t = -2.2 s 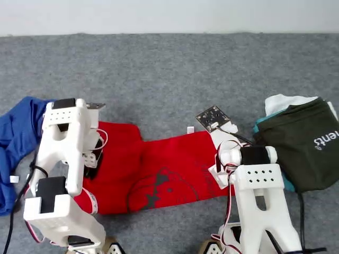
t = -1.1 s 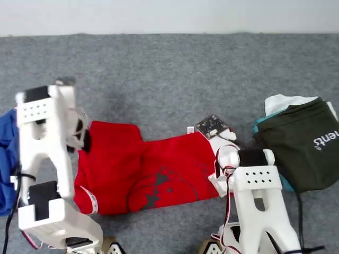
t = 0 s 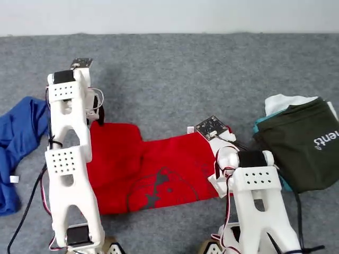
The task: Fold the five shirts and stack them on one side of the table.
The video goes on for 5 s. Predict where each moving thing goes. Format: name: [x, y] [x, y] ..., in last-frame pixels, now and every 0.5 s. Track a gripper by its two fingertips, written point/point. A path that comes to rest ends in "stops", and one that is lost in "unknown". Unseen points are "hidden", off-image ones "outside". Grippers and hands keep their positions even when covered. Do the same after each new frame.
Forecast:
left gripper: [101, 125]/[93, 125] [98, 131]/[91, 131] [95, 137]/[90, 137] [92, 142]/[88, 142] [94, 155]/[90, 154] [97, 168]/[92, 166] [87, 180]/[82, 178] [58, 191]/[53, 192] [49, 199]/[43, 200] stops
right gripper: [231, 190]/[235, 187] [231, 190]/[235, 187] [231, 190]/[235, 187] [231, 190]/[235, 187] [231, 190]/[235, 187] [231, 190]/[235, 187] [208, 179]/[212, 177] [149, 153]/[154, 149] [119, 145]/[126, 140] [117, 150]/[124, 143] [119, 152]/[125, 147]

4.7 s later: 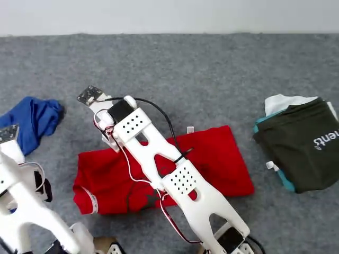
right gripper: [118, 152]/[125, 146] [120, 152]/[125, 147] [120, 159]/[125, 154] [119, 167]/[124, 162] [130, 175]/[135, 171] [118, 158]/[123, 153] [123, 166]/[128, 162] [128, 171]/[133, 167] [124, 166]/[129, 162] [126, 164]/[131, 160] [127, 168]/[132, 163]

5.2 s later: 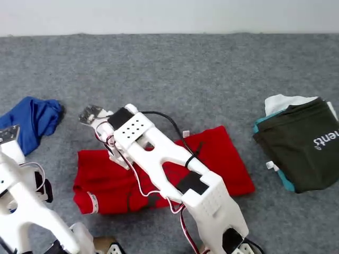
right gripper: [128, 169]/[133, 165] [133, 176]/[138, 171] [146, 156]/[152, 153] [199, 133]/[205, 131] [203, 137]/[208, 135] [210, 135]/[215, 134] [217, 133]/[222, 132] [183, 133]/[189, 132] [150, 138]/[156, 136] [132, 150]/[137, 147] [134, 159]/[139, 156]

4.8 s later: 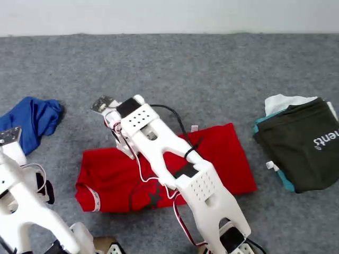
right gripper: [133, 158]/[139, 155] [138, 154]/[144, 151] [168, 141]/[174, 139] [208, 137]/[214, 137] [214, 148]/[222, 148] [220, 158]/[231, 159] [223, 162]/[234, 163] [223, 164]/[233, 164] [223, 165]/[231, 165] [223, 165]/[229, 166] [223, 165]/[227, 166]

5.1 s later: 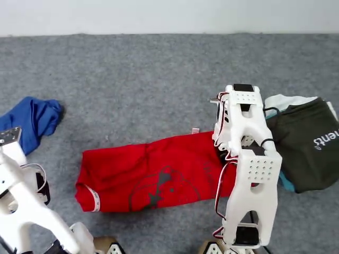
red shirt: [166, 171] [166, 171] [162, 171] [155, 172] [160, 169] [162, 169] [152, 172] [136, 176] [126, 175] [122, 175] [121, 175]
left gripper: [48, 204]/[45, 204] [48, 204]/[45, 204] [48, 204]/[45, 204] [48, 204]/[45, 204] [48, 204]/[45, 204] [48, 204]/[45, 204] [46, 201]/[42, 202] [37, 193]/[34, 194] [23, 180]/[19, 182] outside outside
right gripper: [223, 165]/[227, 166] [223, 165]/[227, 166] [212, 163]/[216, 163] [193, 161]/[197, 160] [211, 151]/[215, 151] [215, 151]/[219, 150] [187, 158]/[190, 156] [143, 178]/[146, 175] [114, 183]/[117, 180] [99, 184]/[103, 180] [92, 183]/[98, 177]

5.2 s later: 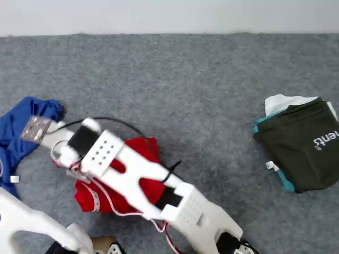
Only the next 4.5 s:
right gripper: [90, 183]/[96, 175] [107, 187]/[113, 181] [115, 197]/[119, 191] [109, 193]/[113, 188] [117, 181]/[121, 176] [107, 207]/[110, 203] [126, 179]/[130, 176] [144, 156]/[150, 154] [142, 165]/[148, 163] [141, 171]/[147, 168]

